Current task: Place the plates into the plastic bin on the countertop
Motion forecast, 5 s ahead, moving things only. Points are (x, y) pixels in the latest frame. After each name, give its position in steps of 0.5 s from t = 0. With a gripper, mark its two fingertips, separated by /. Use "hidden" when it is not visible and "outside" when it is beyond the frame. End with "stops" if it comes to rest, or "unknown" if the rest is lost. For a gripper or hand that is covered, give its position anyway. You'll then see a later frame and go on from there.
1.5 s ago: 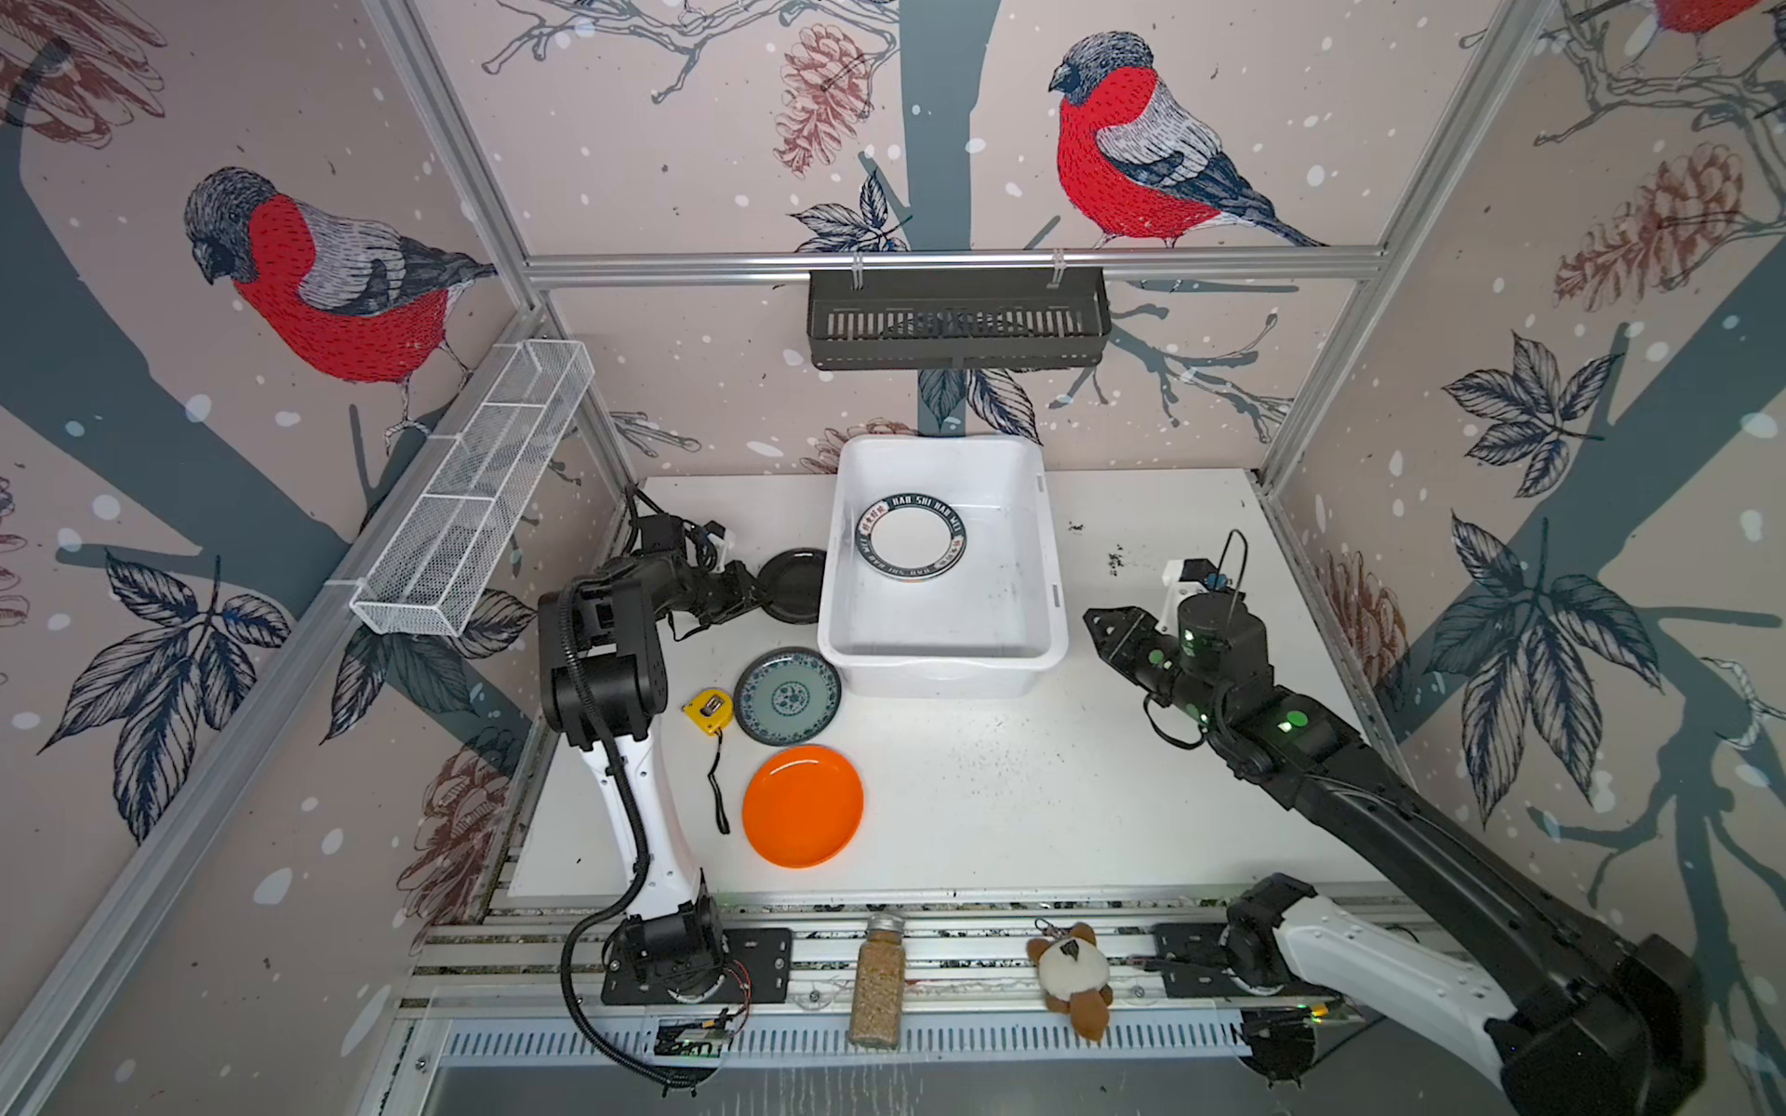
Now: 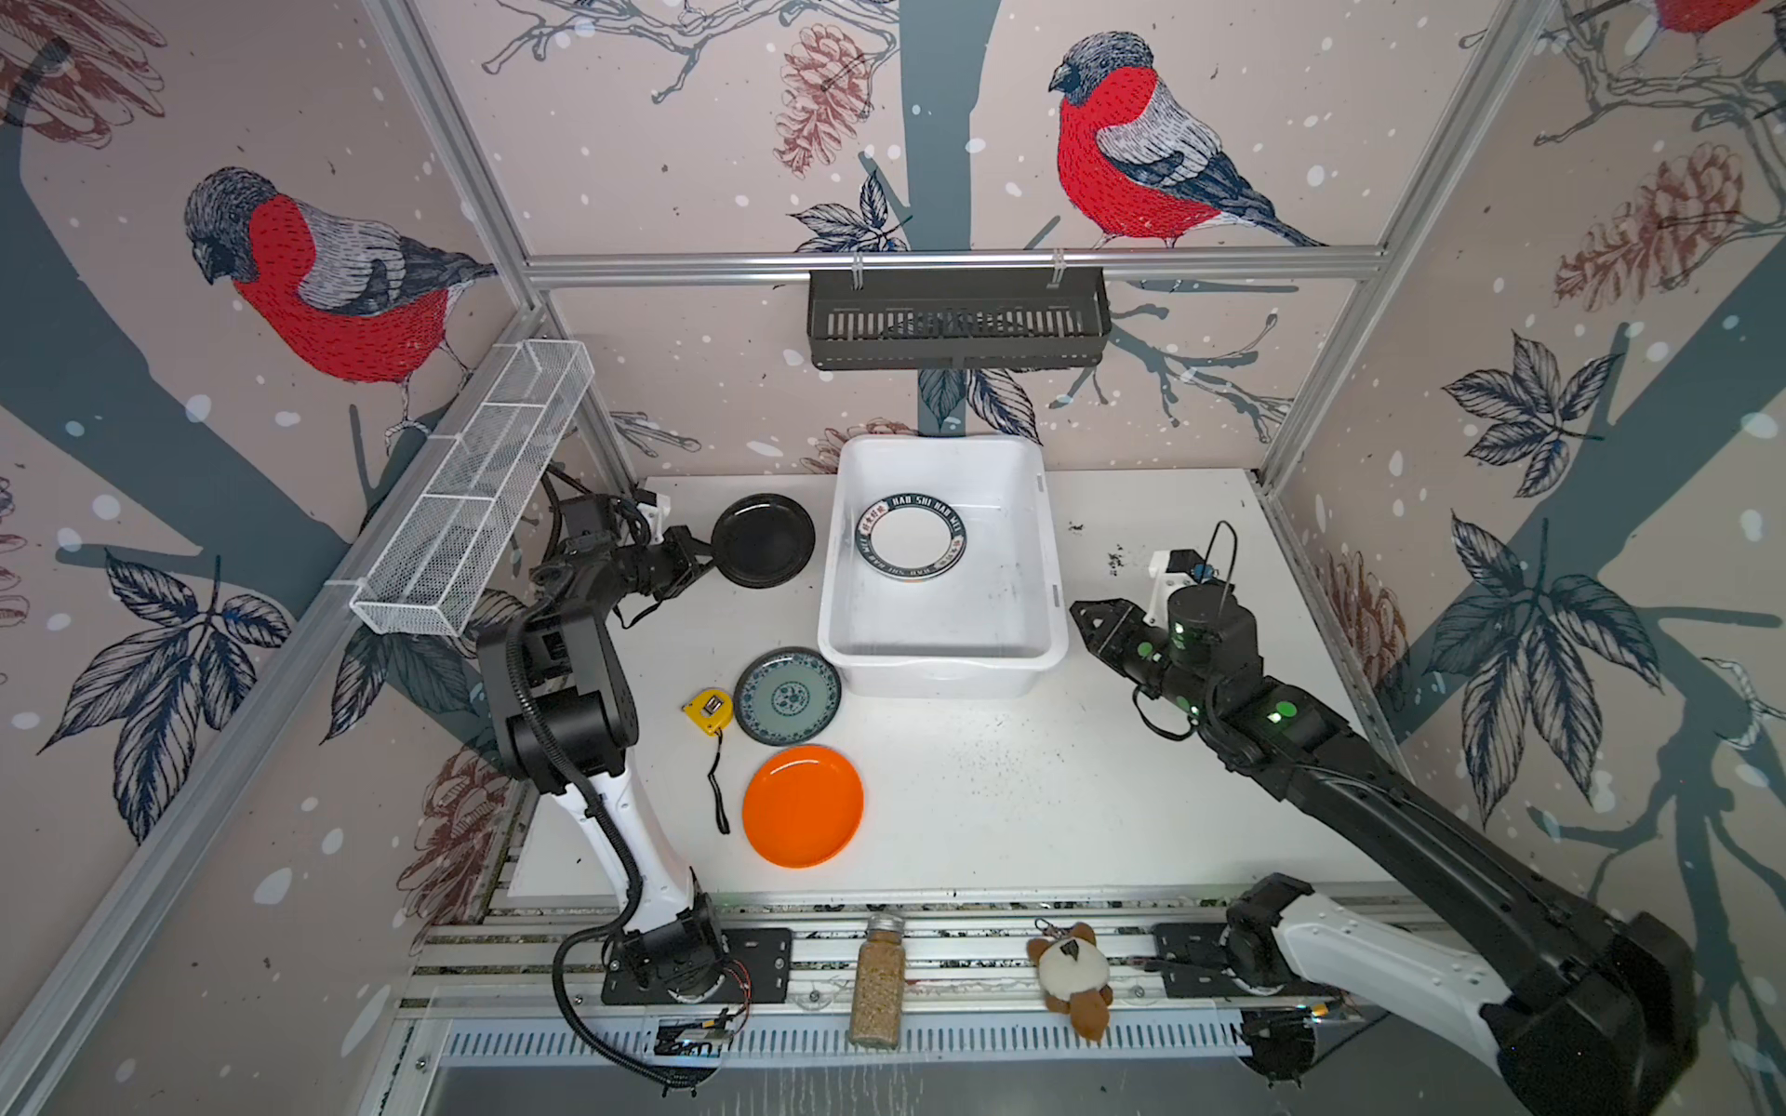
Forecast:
black plate: (762, 538) (777, 531) (792, 523) (813, 511) (860, 523) (884, 541) (892, 556) (899, 558) (907, 561) (954, 522) (921, 564)
robot's left gripper: (723, 554)/(725, 552) (725, 545)/(727, 543) (744, 543)/(746, 541) (770, 524)/(772, 523) (818, 513)/(820, 513) (833, 534)/(836, 534) (840, 547)/(843, 548) (845, 557)/(847, 558) (829, 548)/(859, 560) (789, 523)/(830, 535) (786, 537)/(827, 552)
robot's right gripper: (1074, 605)/(1084, 613) (1070, 601)/(1080, 609) (1062, 593)/(1077, 603) (1048, 581)/(1064, 591) (955, 556)/(979, 558) (939, 566)/(963, 567) (940, 569)/(955, 570) (939, 575)/(943, 575) (952, 565)/(955, 565) (996, 525)/(999, 526) (956, 558)/(960, 559)

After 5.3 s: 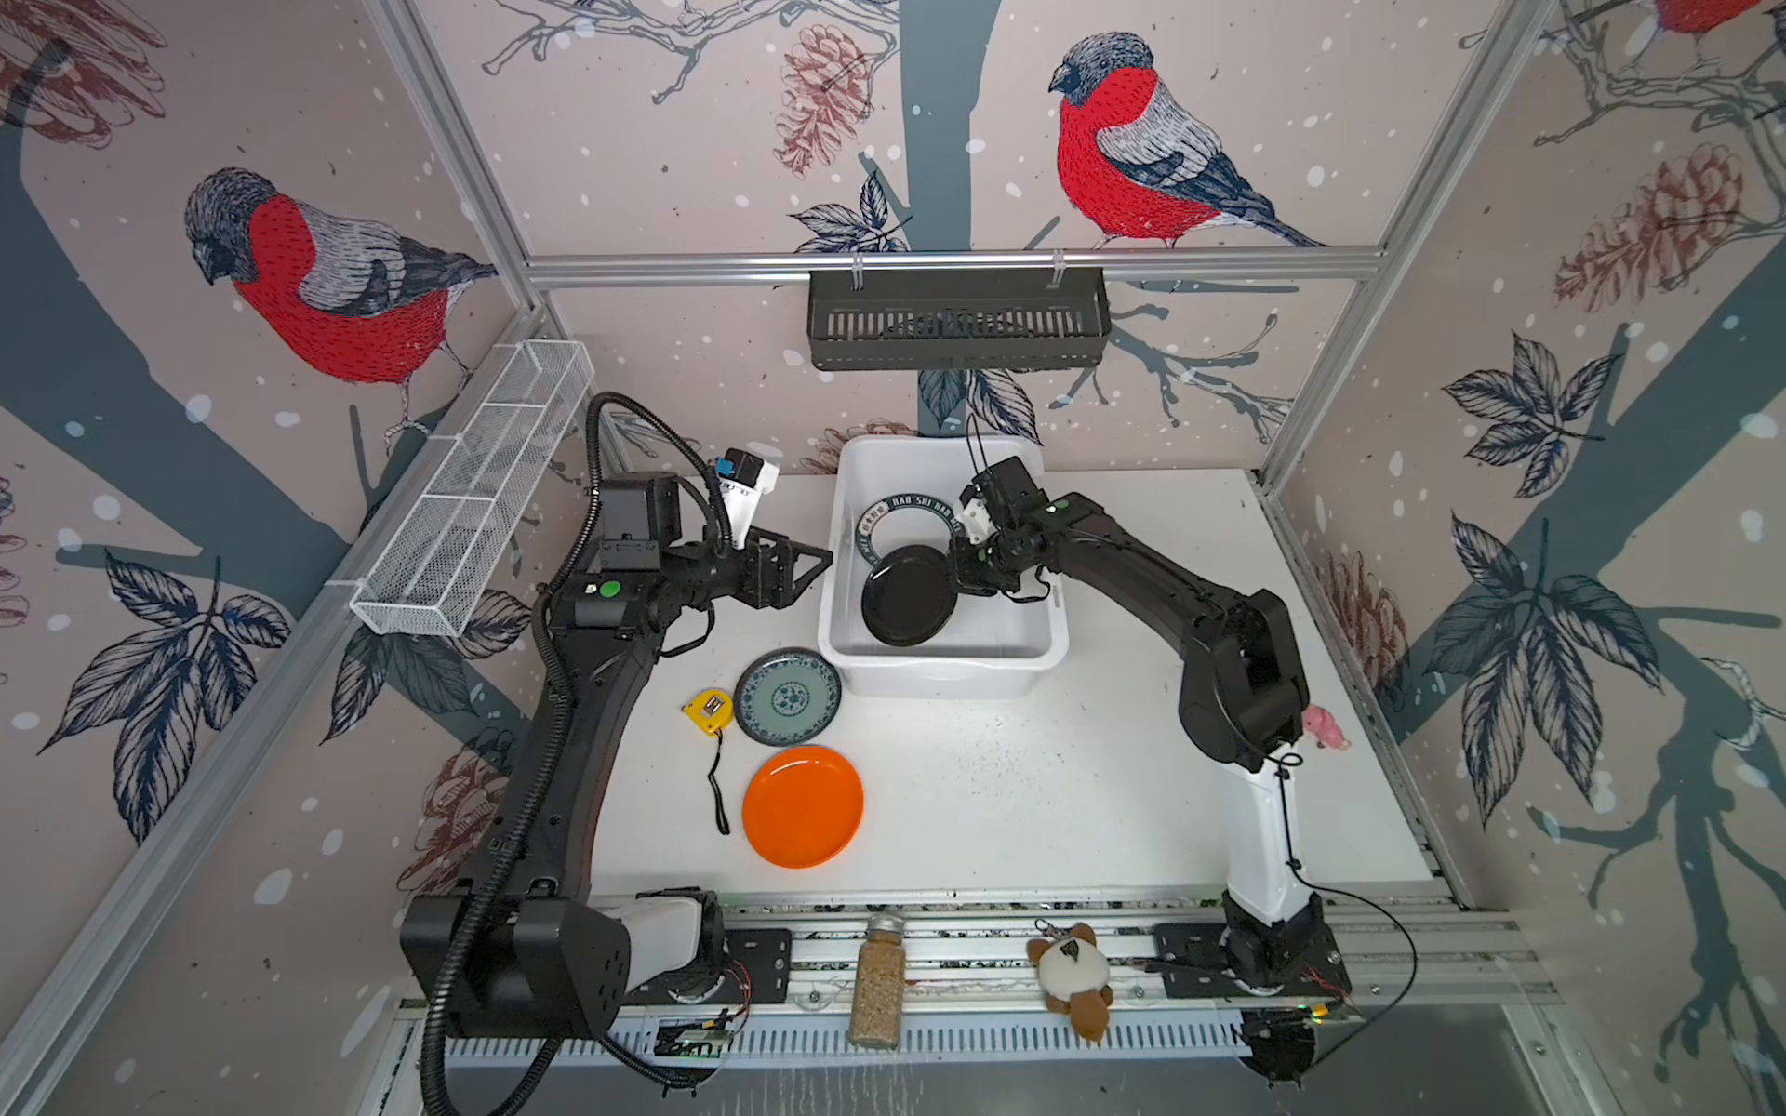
robot's left gripper: (788, 540)/(829, 556) (791, 541)/(831, 557) (791, 540)/(831, 557) (792, 539)/(832, 557) (792, 540)/(832, 557) (792, 542)/(832, 559) (792, 542)/(832, 559) (793, 543)/(833, 561) (789, 543)/(835, 566) (775, 560)/(824, 582) (749, 635)/(793, 652)
robot's right gripper: (941, 585)/(945, 586) (935, 605)/(939, 606) (930, 612)/(933, 613) (925, 615)/(929, 615) (930, 618)/(938, 620) (929, 619)/(942, 621) (926, 616)/(942, 619) (926, 613)/(948, 615) (922, 602)/(948, 602) (931, 571)/(959, 571) (959, 556)/(987, 555)

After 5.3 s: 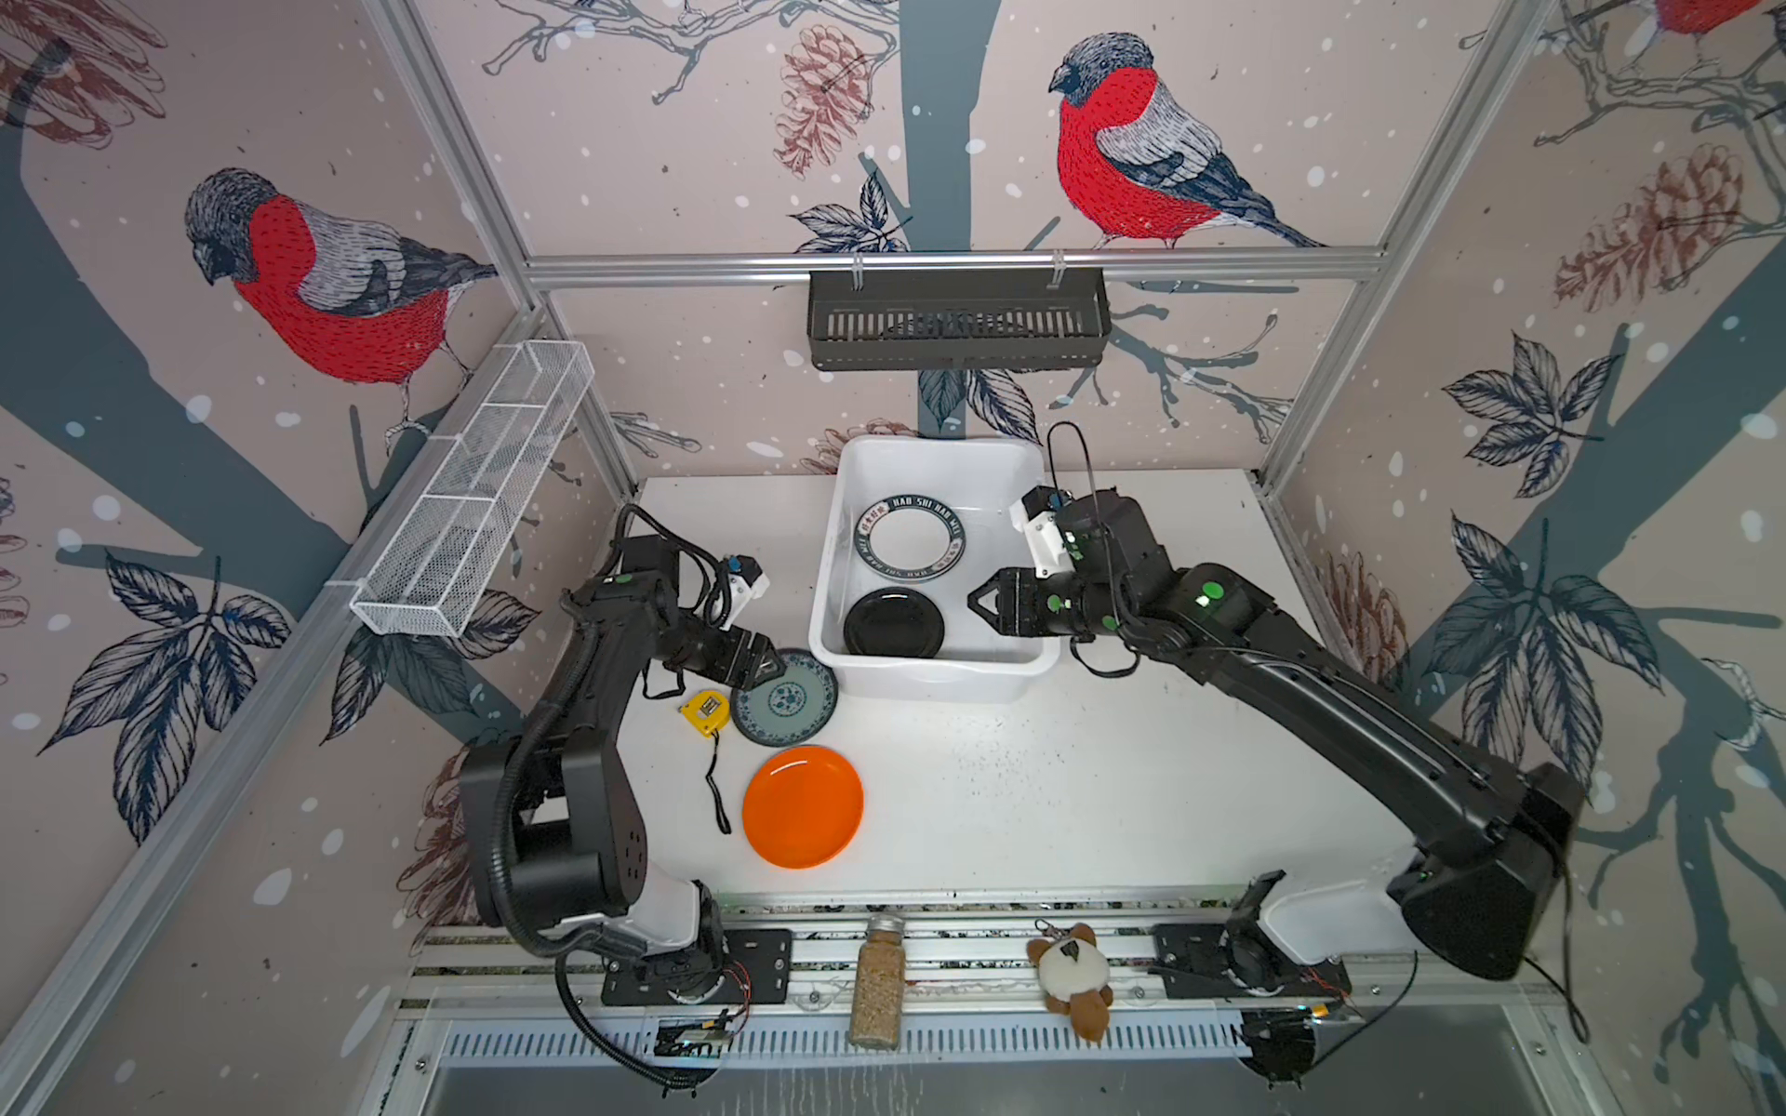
teal patterned plate: (784, 695) (784, 695) (784, 695) (784, 695) (784, 695) (787, 697) (781, 686) (776, 675) (758, 653) (747, 614) (737, 559)
robot's left gripper: (745, 656)/(784, 669) (735, 663)/(763, 672) (739, 673)/(758, 679) (743, 676)/(755, 680) (747, 676)/(755, 679) (753, 675)/(756, 677) (750, 670)/(754, 671) (738, 649)/(741, 650) (719, 627)/(722, 628) (706, 588)/(709, 588) (687, 528)/(691, 528)
robot's right gripper: (970, 599)/(995, 600) (1004, 617)/(1026, 621) (1003, 619)/(1026, 623) (1000, 618)/(1022, 623) (997, 620)/(1019, 624) (997, 615)/(1018, 620) (998, 615)/(1018, 620) (996, 613)/(1017, 619) (992, 613)/(1012, 618) stops

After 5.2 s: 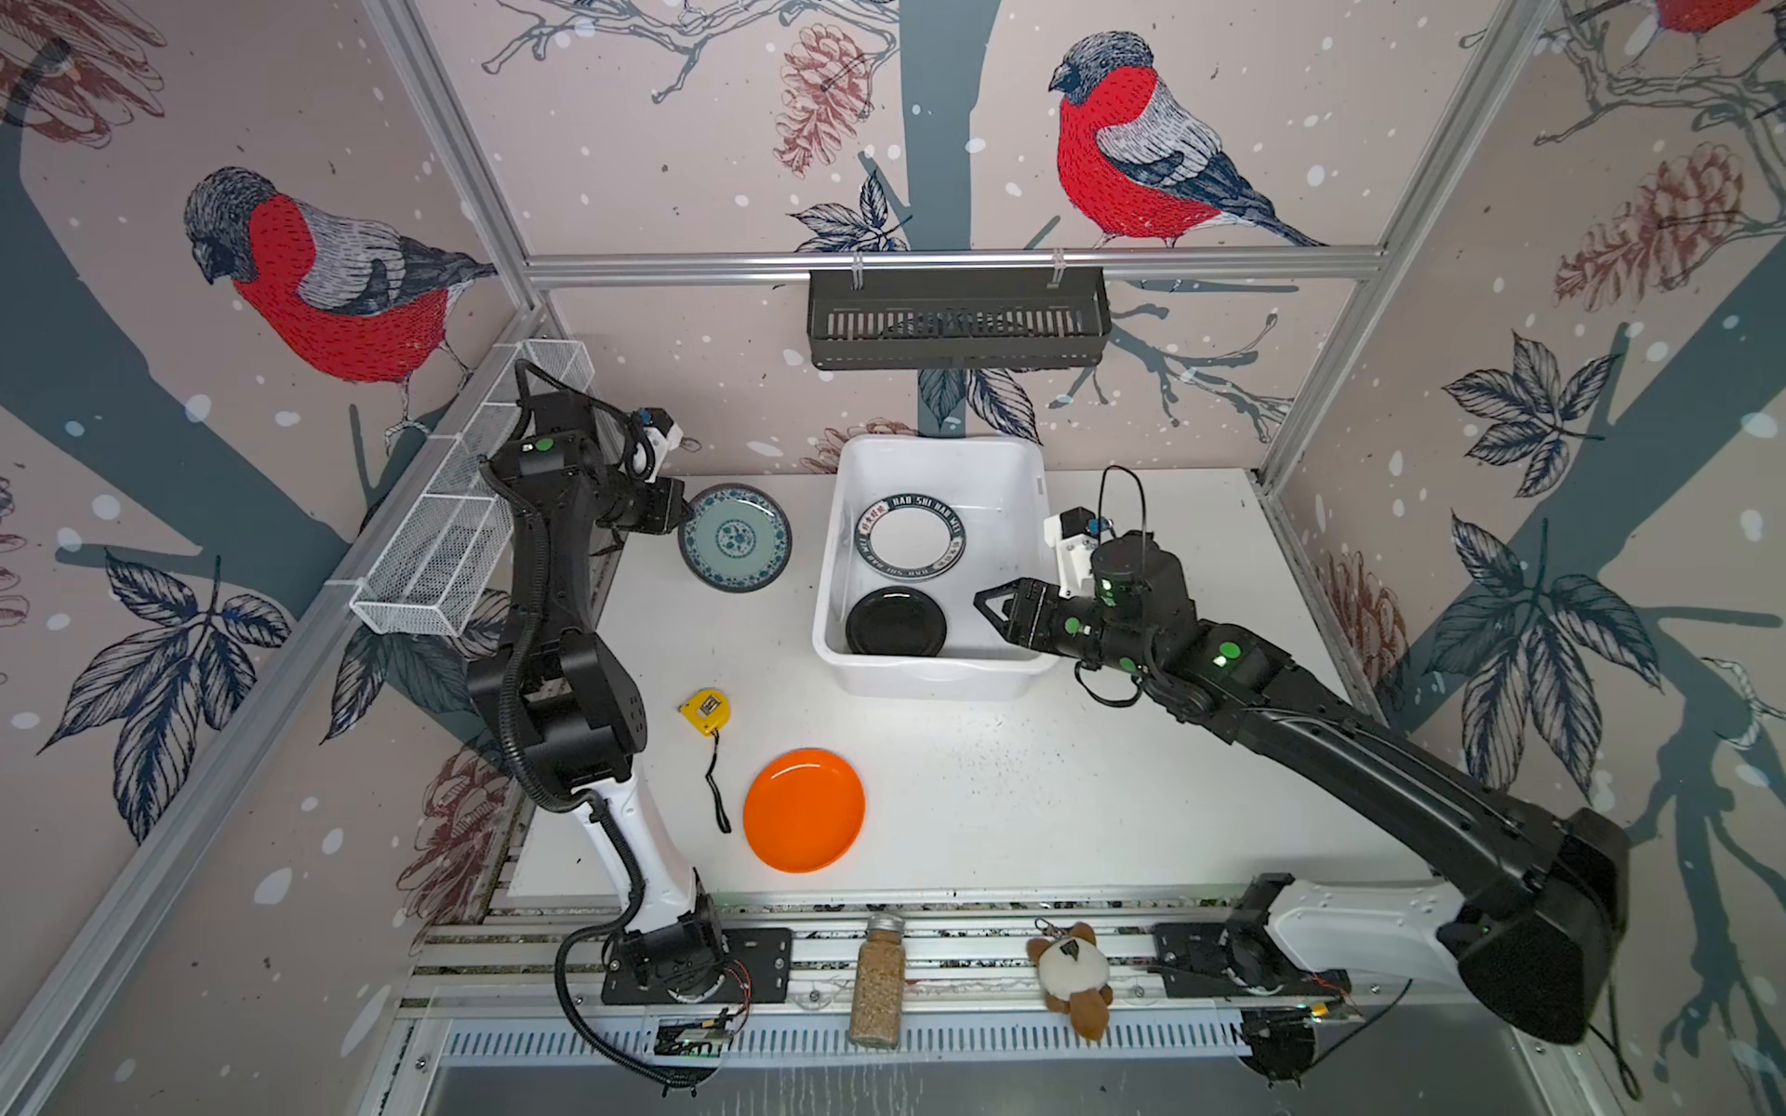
teal patterned plate: (734, 536) (748, 508) (804, 516) (830, 534) (838, 538) (842, 538) (892, 521) (950, 511) (946, 508) (938, 537) (920, 583)
robot's left gripper: (687, 513)/(691, 514) (698, 484)/(701, 484) (751, 489)/(755, 490) (777, 502)/(780, 503) (784, 510)/(788, 511) (786, 517)/(790, 518) (755, 492)/(799, 504) (738, 479)/(793, 495) (699, 437)/(764, 458) (701, 449)/(765, 467) (705, 450)/(768, 465)
robot's right gripper: (977, 598)/(1003, 605) (940, 568)/(966, 577) (882, 544)/(904, 552) (868, 551)/(887, 557) (873, 555)/(881, 558) (880, 556)/(883, 557) (921, 539)/(923, 540) (986, 521)/(989, 522) (981, 512)/(984, 513) (970, 540)/(974, 540) (949, 586)/(952, 586)

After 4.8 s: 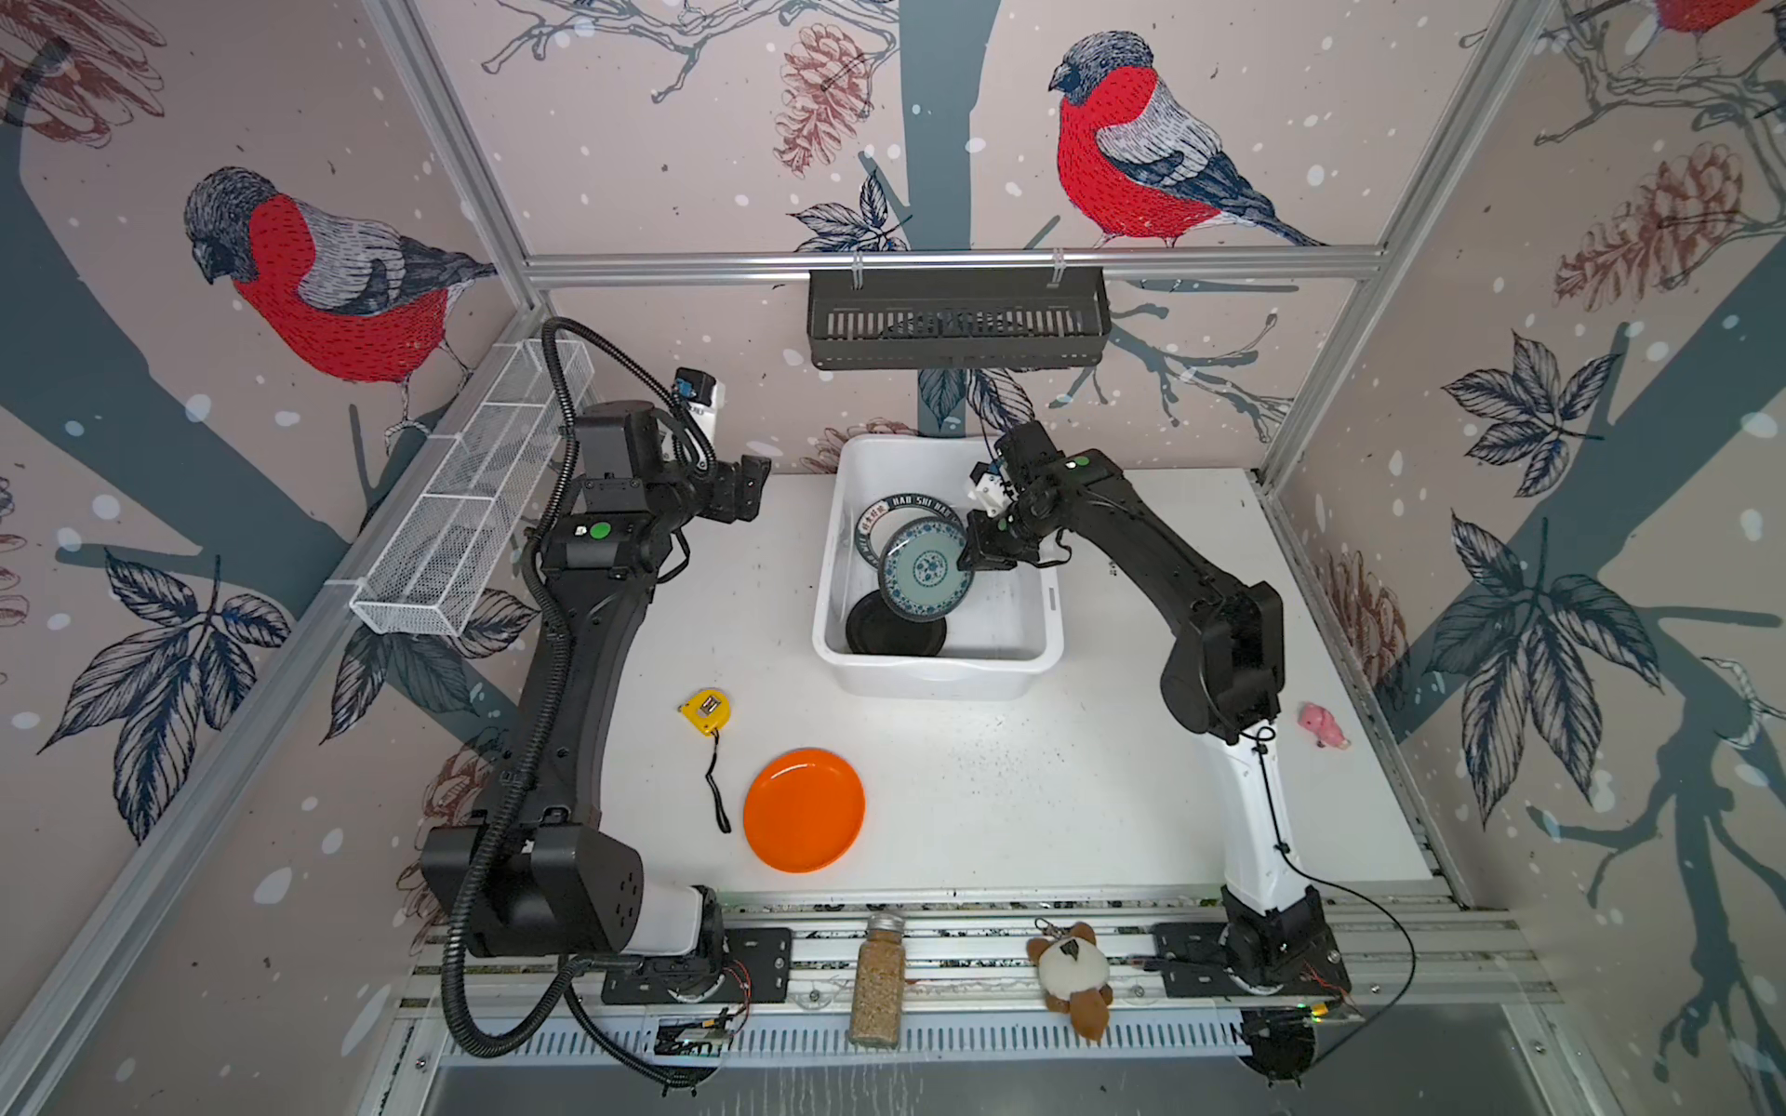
teal patterned plate: (927, 569) (910, 603) (905, 607) (900, 617) stops
robot's left gripper: (704, 448)/(767, 463) (707, 451)/(770, 466) (714, 460)/(774, 475) (711, 455)/(771, 468) (710, 457)/(770, 469) (712, 463)/(772, 475) (715, 464)/(775, 477) (714, 473)/(771, 499) (741, 583)/(788, 603) (738, 712)/(787, 749) (728, 714)/(771, 758)
robot's right gripper: (957, 567)/(961, 567) (940, 599)/(944, 599) (935, 603)/(938, 604) (935, 612)/(942, 614) (937, 623)/(946, 624) (933, 618)/(948, 622) (939, 595)/(956, 598) (981, 479)/(999, 482) (998, 557)/(1015, 556) (994, 645)/(1010, 643) (991, 652)/(1007, 650)

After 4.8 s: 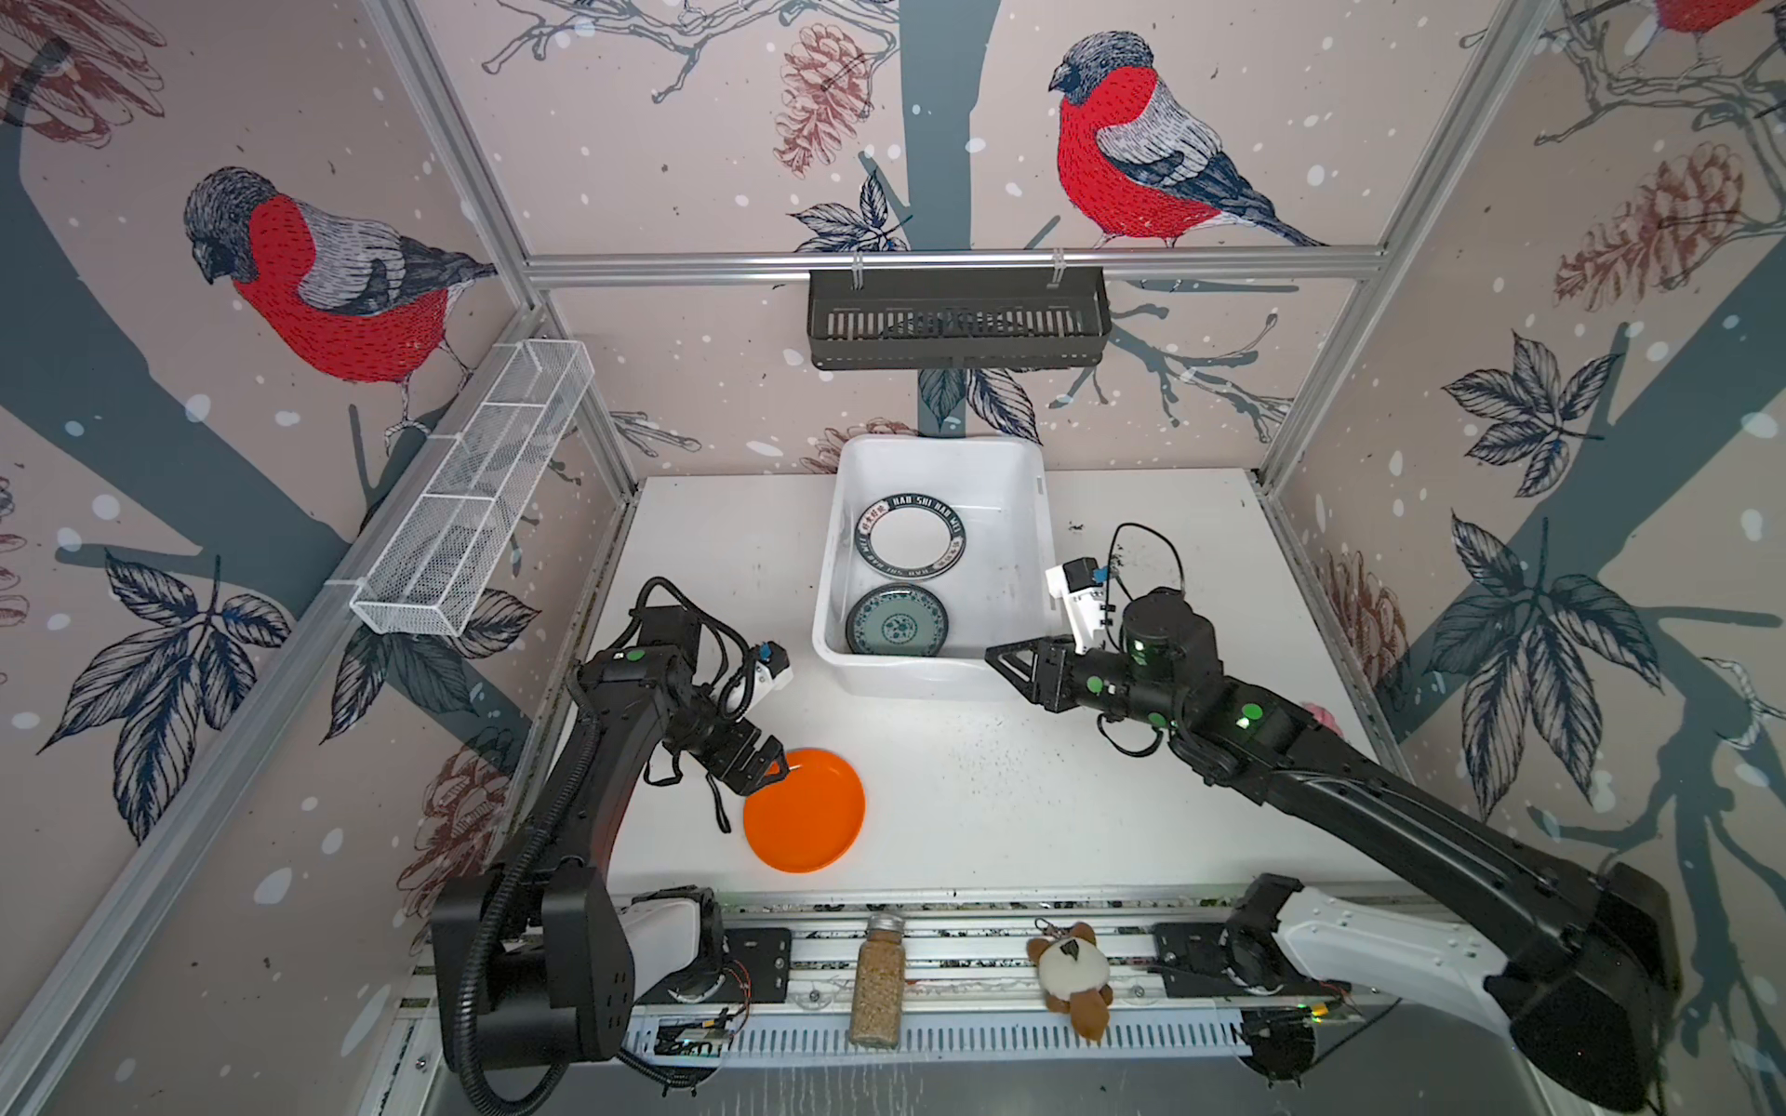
robot's left gripper: (738, 734)/(784, 773) (737, 741)/(764, 776) (744, 776)/(764, 807) (752, 782)/(766, 803) (762, 781)/(770, 792) (768, 780)/(774, 787) (774, 778)/(776, 781) (773, 779)/(776, 781) (767, 754)/(769, 756) (765, 745)/(767, 748) (765, 737)/(766, 739)
robot's right gripper: (988, 654)/(1003, 652) (998, 652)/(1013, 649) (998, 666)/(1014, 664) (999, 666)/(1014, 665) (998, 666)/(1013, 665) (1002, 671)/(1016, 670) (1006, 672)/(1019, 671) (1007, 671)/(1021, 670) (1008, 663)/(1021, 662) (987, 663)/(1005, 661) (942, 702)/(962, 695)

